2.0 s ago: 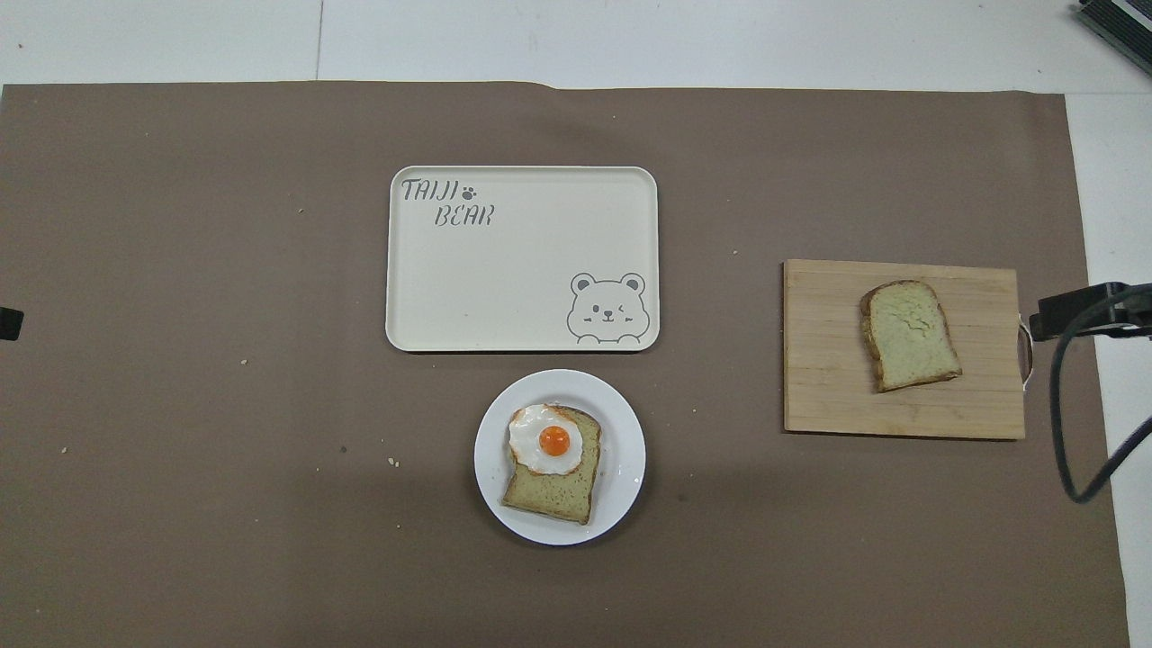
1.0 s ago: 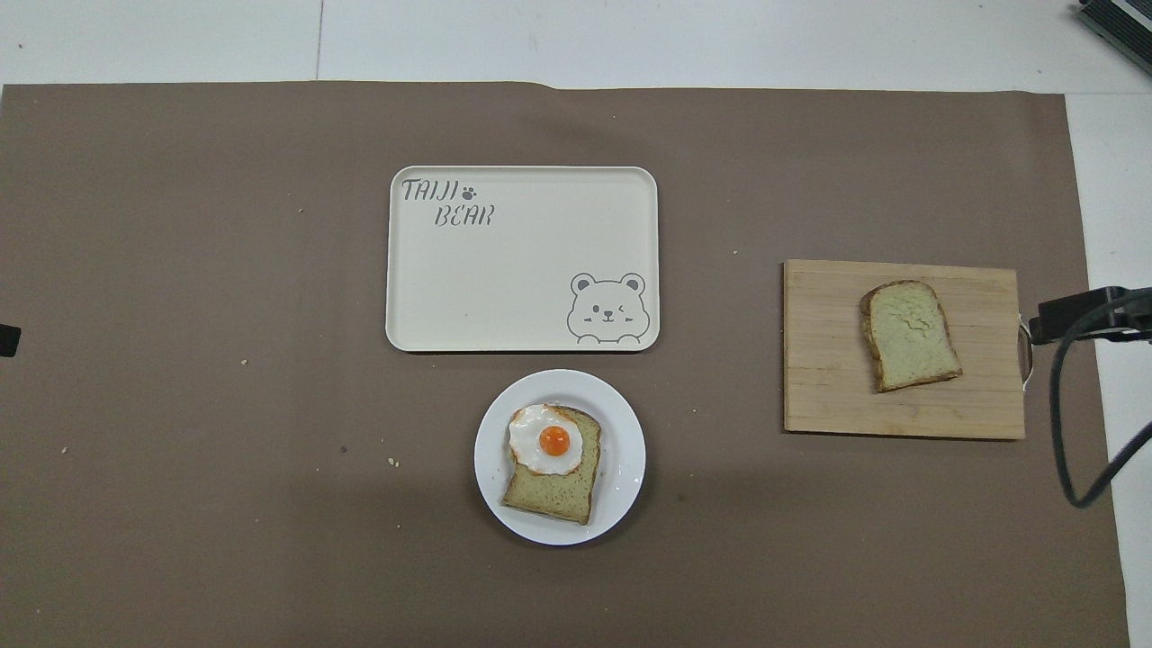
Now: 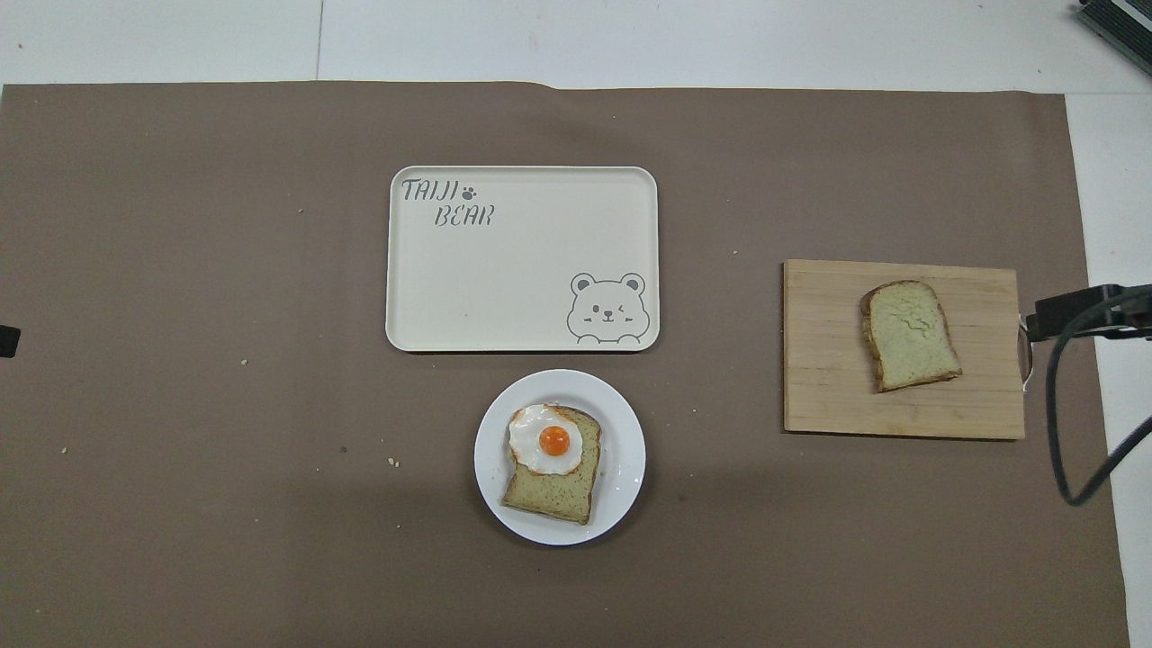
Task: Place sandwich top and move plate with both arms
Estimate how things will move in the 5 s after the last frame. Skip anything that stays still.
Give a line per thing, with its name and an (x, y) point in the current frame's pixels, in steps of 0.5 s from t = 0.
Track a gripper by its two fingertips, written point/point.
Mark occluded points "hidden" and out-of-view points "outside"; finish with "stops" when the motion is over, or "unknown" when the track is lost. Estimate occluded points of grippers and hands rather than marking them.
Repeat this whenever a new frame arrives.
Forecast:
robot's right gripper: (1148, 326)/(1038, 327) (1141, 330)/(1032, 332) (1139, 335)/(1031, 336) (1138, 335)/(1030, 336) (1109, 322)/(1008, 329) (1110, 319)/(1012, 325) (1023, 296)/(942, 308) (987, 283)/(916, 297) (990, 301)/(927, 315) (965, 325)/(908, 336) (947, 332)/(915, 338)

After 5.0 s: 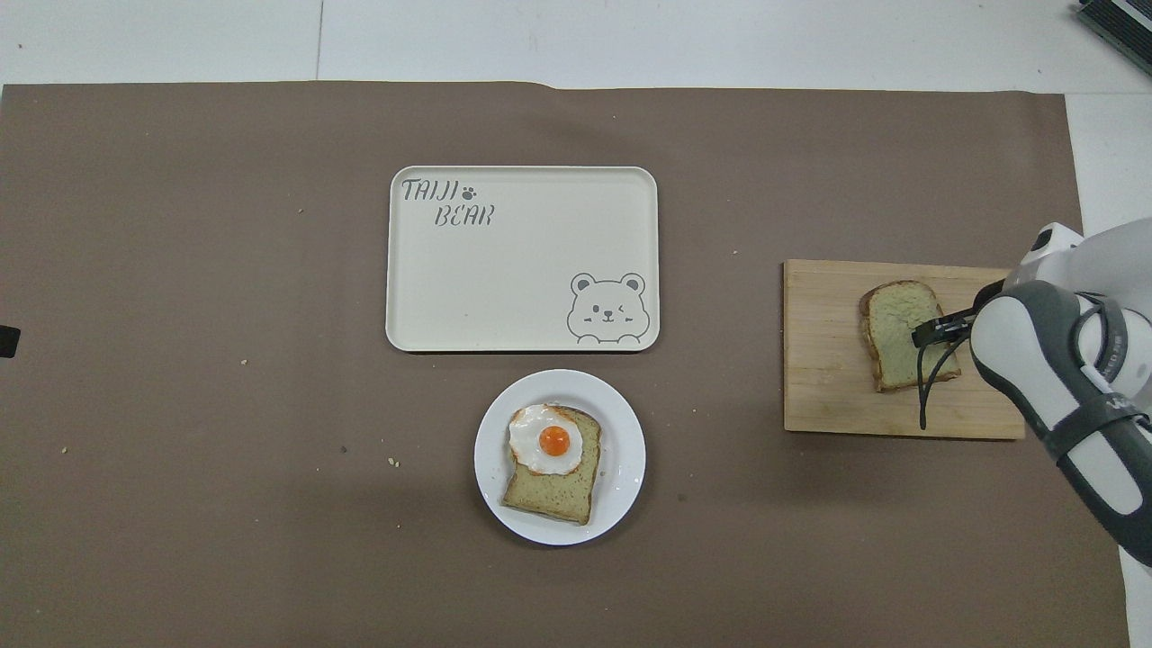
top bread slice: (909, 335) (904, 335) (898, 326) (848, 309) (756, 314) (646, 335) (569, 364) (529, 399) (520, 420) (531, 423) (548, 412)
robot's right gripper: (947, 332)/(916, 338) (937, 334)/(936, 334) (935, 321)/(934, 321) (893, 292)/(892, 292) (778, 305)/(778, 306) (674, 322)/(673, 322) (587, 367)/(586, 367) (547, 405)/(546, 405) (547, 432)/(546, 432) (566, 429)/(565, 429) (586, 411)/(580, 411)

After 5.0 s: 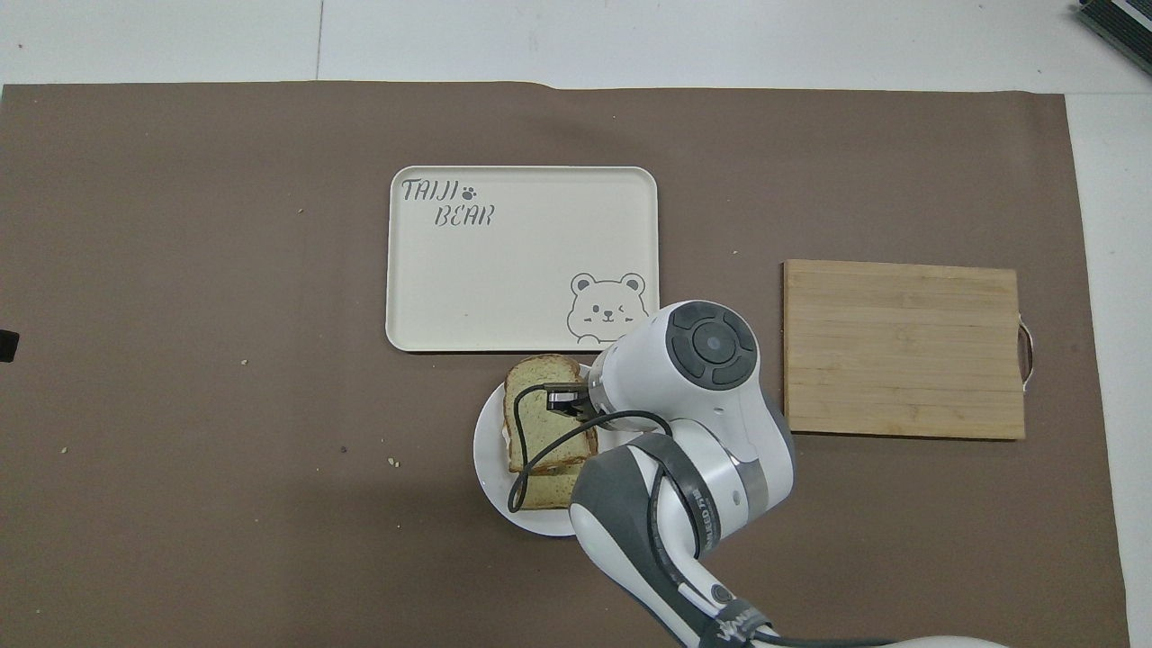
robot's left gripper: (3, 347)/outside (11, 365)/outside (16, 375)/outside (66, 375)/outside (220, 374)/(161, 372) (327, 395)/(286, 399) (418, 434)/(387, 432) (479, 453)/(452, 449) (483, 450)/(462, 448) (491, 453)/(472, 452) (508, 460)/(490, 460)
robot's right gripper: (584, 411)/(582, 411) (614, 410)/(561, 406) (678, 357)/(611, 354) (745, 309)/(673, 305) (794, 305)/(712, 299) (883, 305)/(790, 291) (960, 297)/(861, 273) (1120, 312)/(1009, 291) outside/(1065, 317) (1150, 332)/(1041, 320) (1147, 336)/(1038, 329)

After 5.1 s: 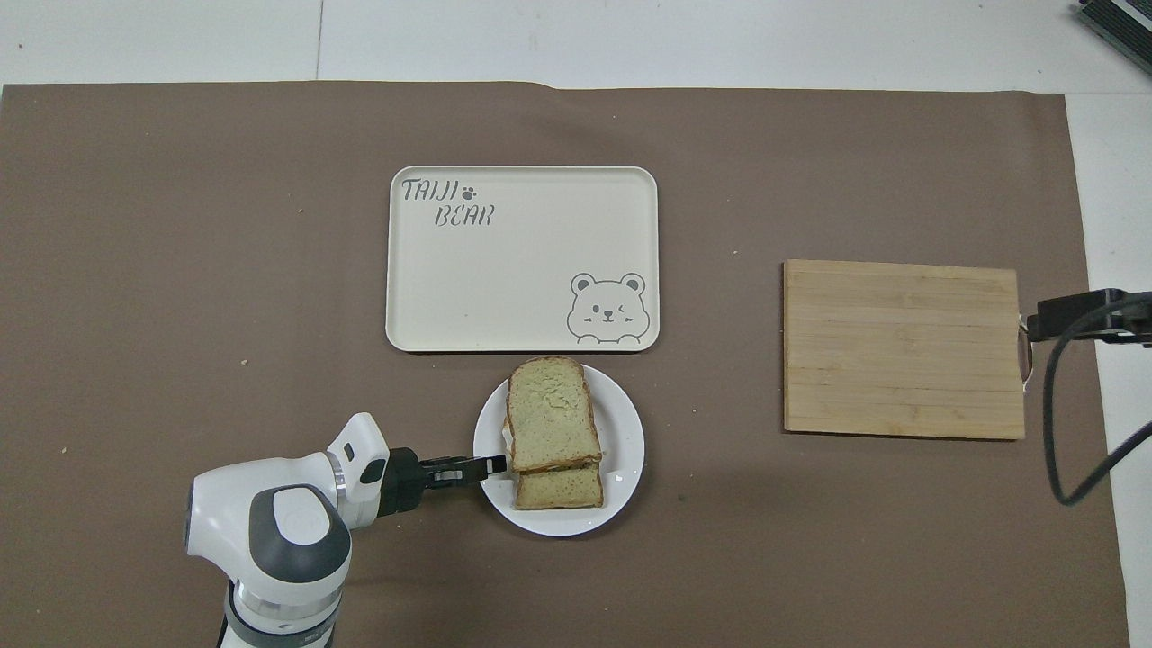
top bread slice: (553, 414) (558, 407) (545, 361) (514, 281) (493, 223) (492, 220) (506, 229) stops
round white plate: (558, 448) (562, 444) (549, 399) (523, 317) (500, 258) (497, 255) (510, 264) stops
bottom bread slice: (556, 455) (559, 449) (547, 406) (523, 328) (500, 270) (497, 265) (510, 273) stops
fried egg: (540, 432) (544, 426) (531, 381) (503, 304) (481, 246) (481, 242) (493, 250) stops
robot's left gripper: (506, 460)/(493, 460) (503, 455)/(500, 455) (485, 407)/(484, 407) (456, 334)/(455, 335) (438, 271)/(436, 272) (439, 274)/(437, 275) (452, 278)/(450, 279) (461, 278)/(451, 282) (460, 267)/(442, 273) (421, 235)/(392, 241) (315, 238)/(263, 230)
robot's right gripper: (1146, 334)/(1037, 328) (1125, 321)/(1020, 323) stops

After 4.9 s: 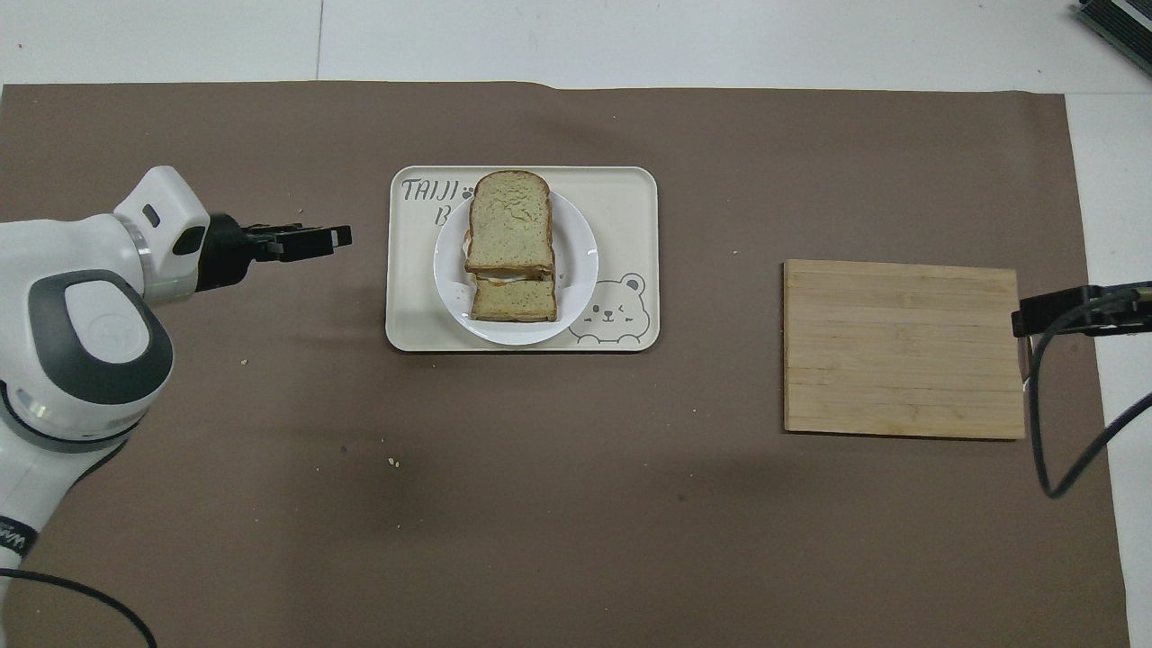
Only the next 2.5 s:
robot's left gripper: (345, 232)/(301, 230) (164, 227)/(86, 197) (3, 275)/outside outside outside outside

